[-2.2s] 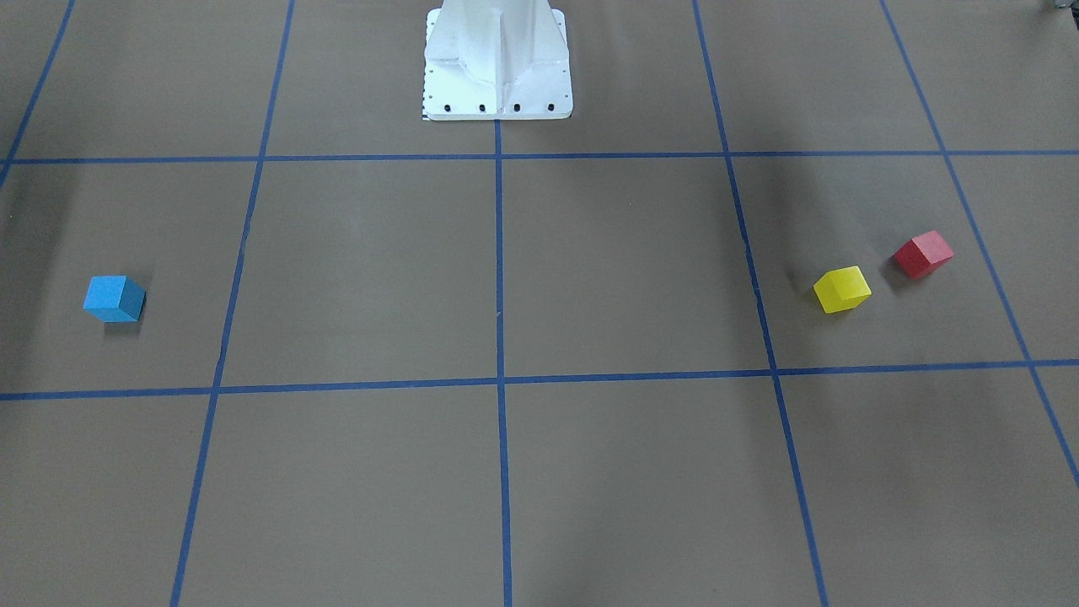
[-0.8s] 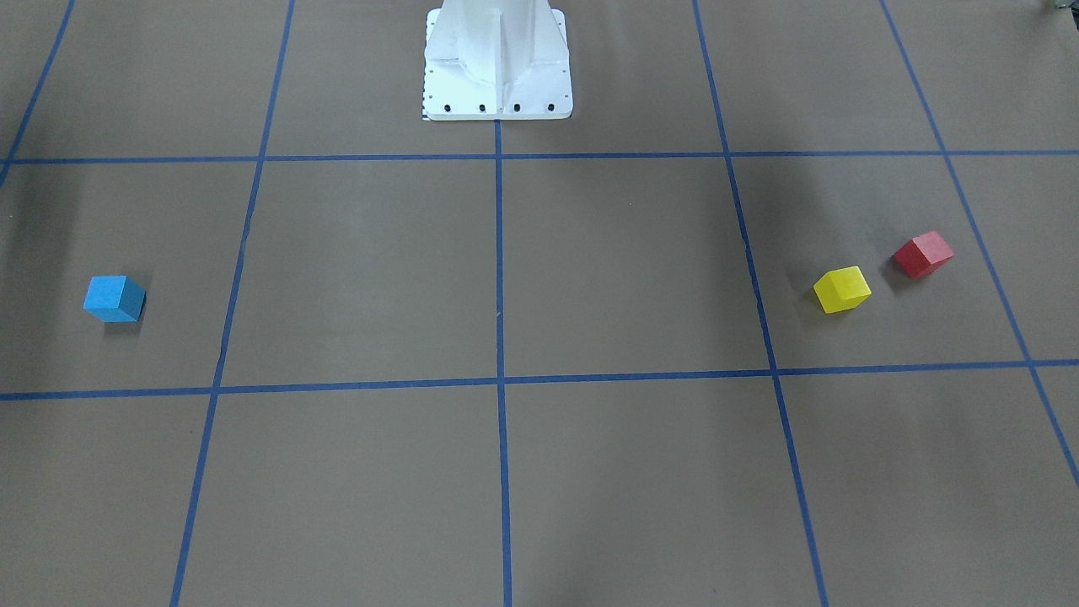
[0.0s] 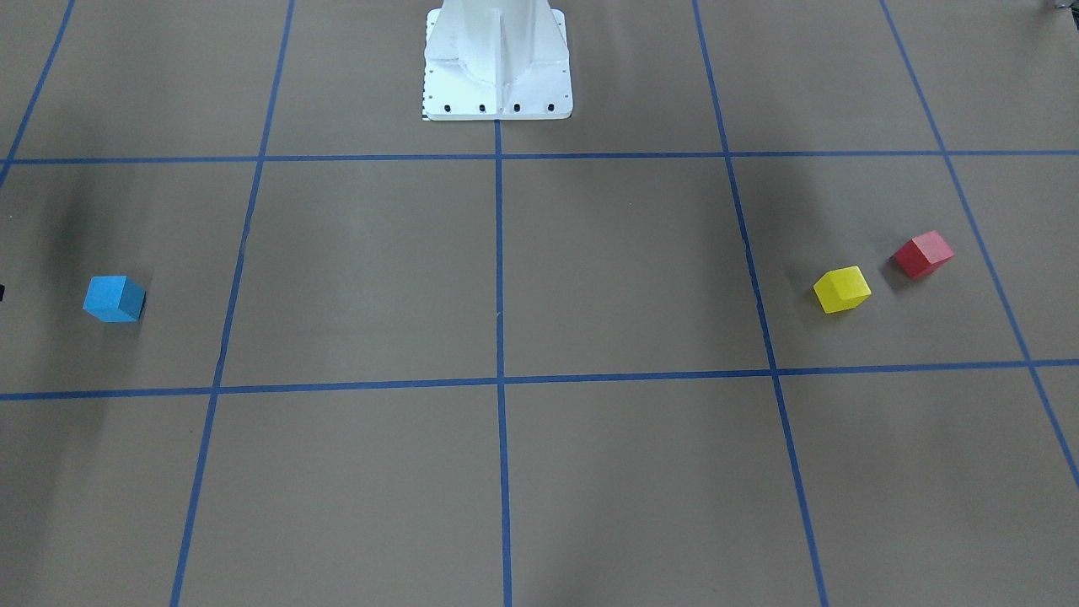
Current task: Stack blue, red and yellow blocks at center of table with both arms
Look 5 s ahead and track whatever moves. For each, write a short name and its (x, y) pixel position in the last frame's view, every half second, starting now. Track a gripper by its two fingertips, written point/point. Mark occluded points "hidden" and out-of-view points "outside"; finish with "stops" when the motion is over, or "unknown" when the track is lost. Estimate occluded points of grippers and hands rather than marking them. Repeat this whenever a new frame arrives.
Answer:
blue block: (115, 298) (115, 298) (115, 298) (122, 302) (136, 309) (150, 316) (265, 324) (377, 317) (484, 306) (501, 300) (499, 295)
robot's right gripper: (1, 295)/outside (74, 292)/(10, 302) (128, 290)/(67, 299) (140, 295)/(79, 303) (139, 302)/(95, 308) (166, 315)/(131, 321) (281, 328)/(242, 333) (449, 316)/(412, 321) (508, 300)/(474, 304) (523, 297)/(490, 298) (516, 300)/(483, 300)

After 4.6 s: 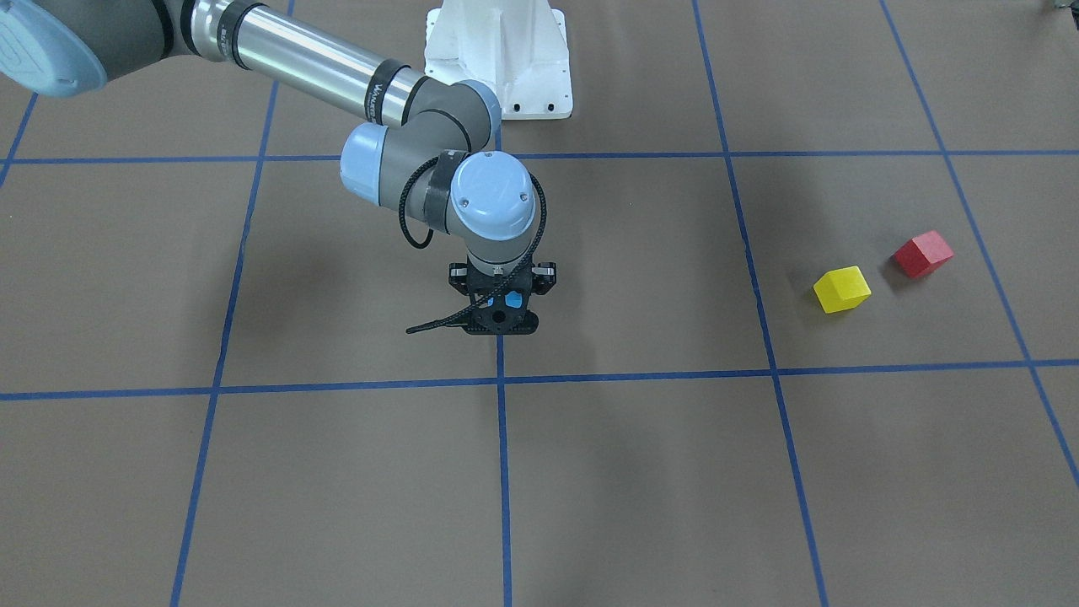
red block: (922, 255) (922, 255) (922, 255) (922, 255) (922, 255) (922, 255) (922, 255) (922, 255) (922, 255) (915, 263) (905, 275)
robot's left gripper: outside outside outside outside (1052, 249)/(991, 254) (999, 240)/(946, 252) (978, 250)/(929, 264) (961, 252)/(913, 266) (949, 252)/(903, 264) (940, 252)/(911, 260) (931, 257)/(902, 263)
robot's right gripper: (522, 298)/(489, 298) (516, 300)/(483, 301) (534, 297)/(478, 299) (525, 300)/(459, 303) (370, 340)/(299, 344) (273, 349)/(200, 359) (265, 348)/(191, 358) stops

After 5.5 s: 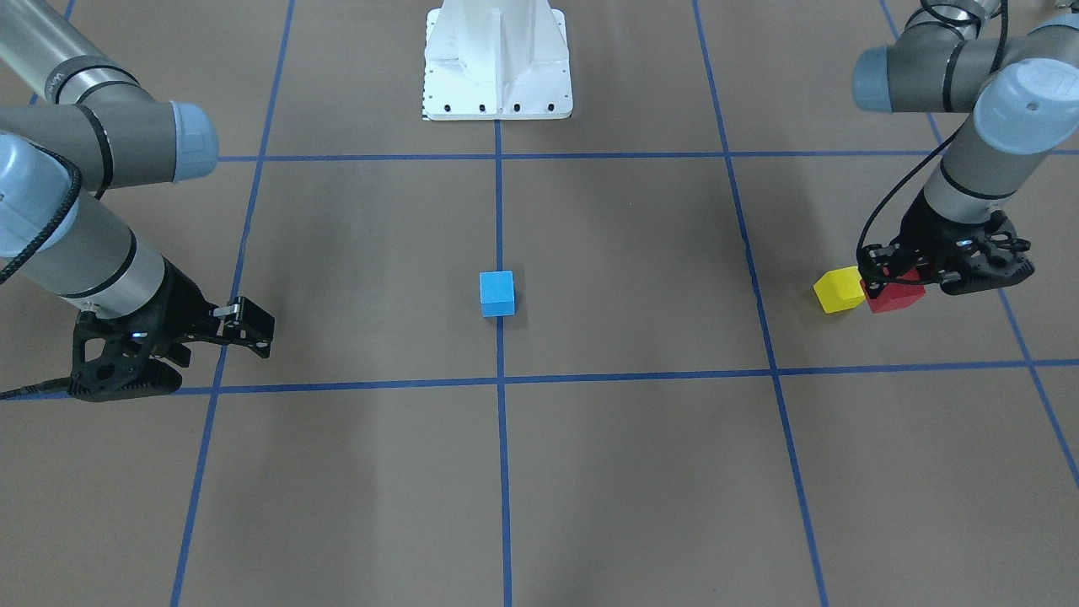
red block: (894, 288) (756, 285) (670, 283) (589, 282) (508, 280) (501, 282) stops
robot's left gripper: (910, 287)/(874, 293) (788, 289)/(750, 295) (632, 279)/(596, 280) (552, 289)/(515, 289) (525, 285)/(489, 285) (519, 291)/(483, 292) (519, 291)/(484, 292) (517, 288)/(482, 289) (516, 286)/(480, 287) (519, 278)/(467, 282) (522, 277)/(460, 280)
robot's right gripper: (265, 351)/(191, 360) (263, 352)/(190, 361) (255, 356)/(181, 364) (190, 367)/(114, 376) (172, 368)/(95, 377) stops

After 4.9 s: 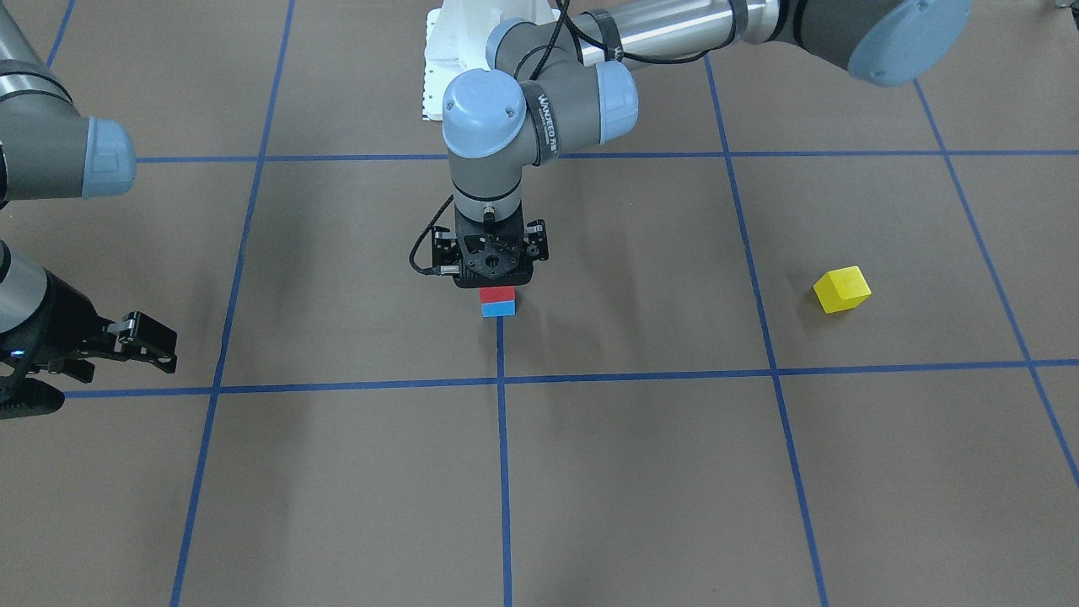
robot's left gripper: (522, 276)/(461, 280) (556, 275)/(488, 276) (748, 270)/(677, 271) (865, 277)/(799, 276) (891, 276)/(830, 282) (886, 282)/(827, 290) (885, 295)/(827, 302) (884, 301)/(827, 308) (878, 297)/(822, 303) (869, 289)/(815, 295) (857, 291)/(821, 295)

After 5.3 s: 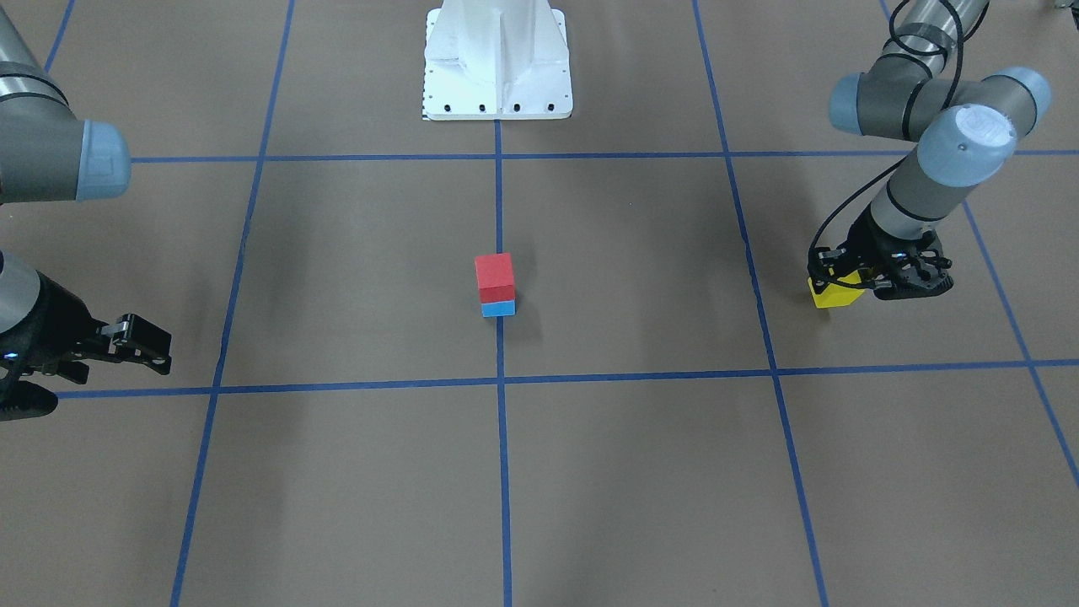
yellow block: (836, 285) (785, 274) (697, 247) (608, 227) (562, 241) (516, 256) (497, 262) stops
robot's left gripper: (850, 288)/(818, 291) (815, 279)/(778, 283) (731, 250)/(688, 253) (602, 217)/(559, 221) (539, 254)/(498, 257) (523, 269)/(484, 272) (518, 266)/(480, 268) (517, 265)/(478, 268) (514, 272)/(476, 274) (516, 270)/(478, 273) (527, 262)/(471, 267)

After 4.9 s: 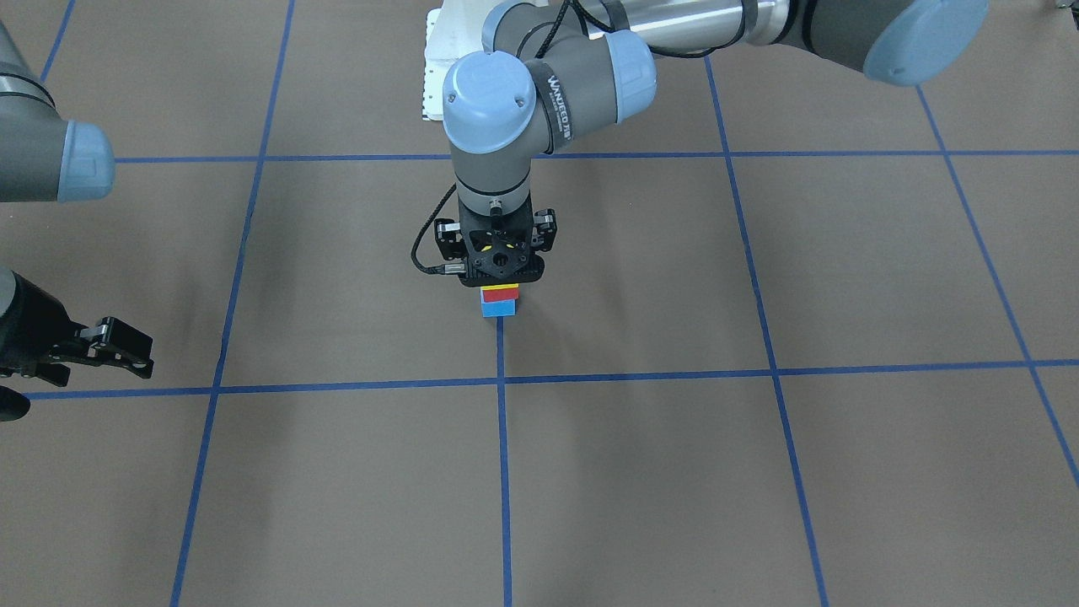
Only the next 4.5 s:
robot's left gripper: (522, 265)/(475, 269) (528, 255)/(463, 260) (580, 229)/(506, 231) (886, 252)/(803, 245) outside/(1066, 257) outside outside stops
robot's right gripper: (147, 370)/(70, 378) (143, 372)/(65, 379) (129, 373)/(50, 382) (98, 380)/(16, 387) (8, 381)/outside outside outside outside outside outside

